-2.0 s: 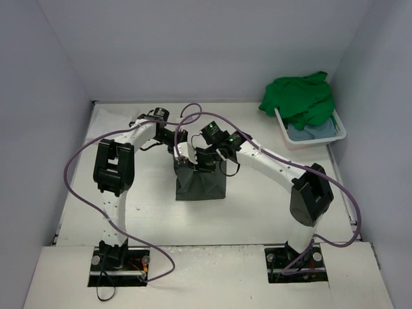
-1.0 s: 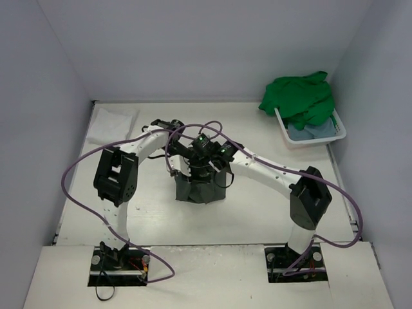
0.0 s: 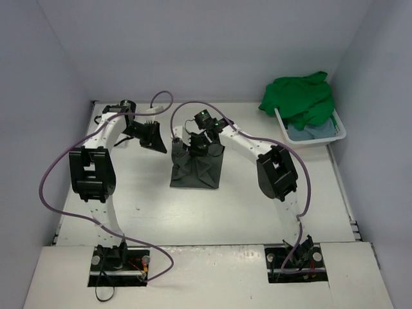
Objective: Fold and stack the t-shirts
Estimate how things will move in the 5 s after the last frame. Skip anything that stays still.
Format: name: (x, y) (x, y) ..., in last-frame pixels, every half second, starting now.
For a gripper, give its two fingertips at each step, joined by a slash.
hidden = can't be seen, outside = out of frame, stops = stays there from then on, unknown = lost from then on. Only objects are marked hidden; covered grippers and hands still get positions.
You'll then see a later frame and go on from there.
dark grey t-shirt: (197, 165) (199, 157) (202, 152) (205, 149) stops
robot's left gripper: (167, 154)/(167, 154) (171, 159)/(171, 159) (184, 167)/(184, 167) (187, 170)/(187, 170) (188, 172)/(188, 172) (196, 150)/(196, 150) (210, 155)/(210, 155) (211, 151)/(211, 151) (211, 154)/(211, 154) (209, 154)/(209, 154) (206, 152)/(206, 152)
robot's right gripper: (192, 156)/(192, 156) (195, 145)/(195, 145) (202, 142)/(203, 140) (205, 133)/(207, 129) (205, 126)/(208, 122) (205, 132)/(207, 130) (209, 132)/(213, 129) (219, 118)/(219, 118) (217, 135)/(217, 135) (213, 144)/(213, 144) (211, 148)/(211, 148)

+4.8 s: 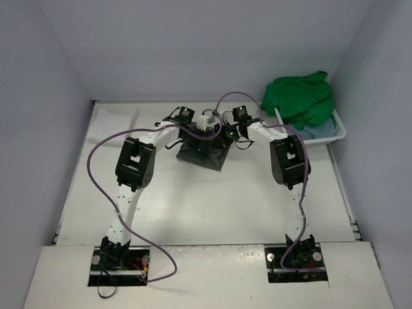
robot's left gripper: (208, 154)/(208, 154) (203, 140)/(203, 140) (205, 130)/(205, 130) (204, 139)/(204, 139) (199, 142)/(200, 142) (196, 133)/(201, 135) (197, 136)/(202, 139) (199, 136)/(202, 138) (198, 130)/(198, 130) stops

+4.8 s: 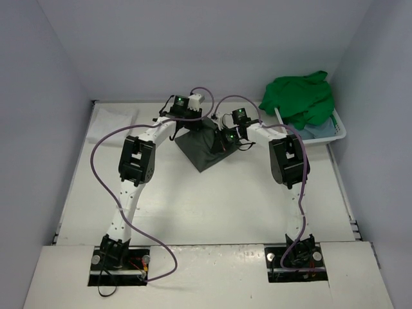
robot's left gripper: (201, 128)/(202, 128) (190, 128)/(194, 129) (188, 137)/(191, 139) (192, 145)/(192, 145) (194, 145)/(194, 145) (195, 153)/(195, 153) (202, 171)/(202, 171) (201, 159)/(201, 159) (182, 137)/(182, 137) (184, 141)/(184, 141) (176, 151)/(179, 152)
robot's right gripper: (211, 153)/(211, 153) (211, 153)/(214, 151) (216, 138)/(217, 137) (217, 140)/(218, 139) (217, 146)/(218, 146) (216, 139)/(216, 139) (207, 140)/(208, 139) (207, 143)/(209, 141) (207, 140)/(207, 140) (202, 143)/(202, 143) (194, 152)/(194, 152)

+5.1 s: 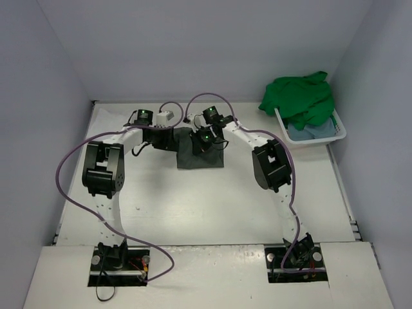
dark grey t-shirt: (200, 149) (199, 149) (199, 149) (199, 150) (200, 152) (202, 154) (190, 152) (172, 146) (156, 139) (136, 125) (127, 122)
robot's left gripper: (174, 151)/(178, 151) (174, 154)/(180, 155) (180, 147)/(186, 145) (181, 145)/(188, 143) (196, 151)/(198, 150) (197, 152)/(197, 152) (176, 148)/(176, 148) (164, 144)/(164, 144) (151, 132)/(152, 132) (136, 119)/(136, 119) (125, 116)/(126, 116)
robot's right gripper: (193, 153)/(193, 153) (192, 154)/(192, 154) (192, 156)/(192, 156) (191, 156)/(191, 156) (192, 157)/(192, 157) (193, 157)/(193, 157) (213, 135)/(213, 135) (216, 135)/(216, 135) (213, 138)/(213, 138) stops

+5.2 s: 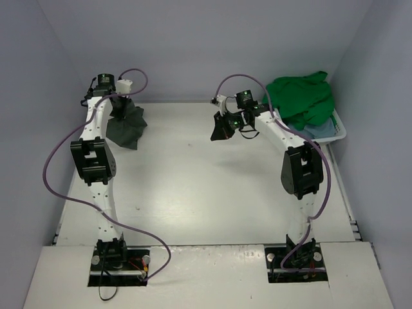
dark grey t-shirt: (126, 125) (120, 122) (116, 122) (113, 123) (111, 123) stops
robot's left gripper: (123, 119)/(123, 119) (113, 112)/(113, 112) (108, 113)/(108, 113) (103, 121)/(104, 122) (98, 122)/(106, 124) (92, 117)/(103, 120) (85, 109)/(97, 113) (81, 103)/(94, 107) (94, 109)/(107, 112) (97, 108)/(98, 108) (98, 108)/(98, 108)
robot's right gripper: (210, 140)/(210, 140) (207, 143)/(207, 143) (207, 144)/(207, 144) (206, 144)/(206, 144) (206, 147)/(206, 147) (206, 149)/(206, 149) (204, 151)/(204, 151) stops

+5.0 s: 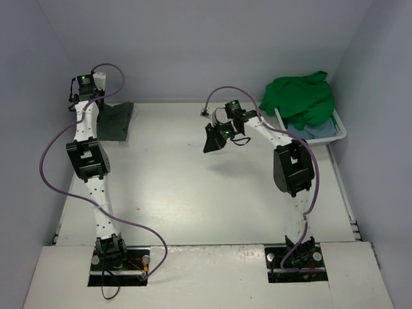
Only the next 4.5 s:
robot's left gripper: (98, 108)/(98, 108) (100, 111)/(100, 111) (98, 114)/(102, 114) (93, 102)/(100, 102) (95, 95)/(104, 95) (120, 137)/(127, 138) (121, 151)/(129, 152) (123, 162)/(130, 163) stops
robot's right gripper: (203, 152)/(203, 152) (203, 153)/(203, 153) (203, 154)/(203, 154) (204, 155)/(204, 155) (211, 146)/(212, 145) (255, 98)/(273, 91) (278, 114)/(295, 110) (293, 122)/(307, 117) (292, 120)/(306, 114) (288, 117)/(300, 111)

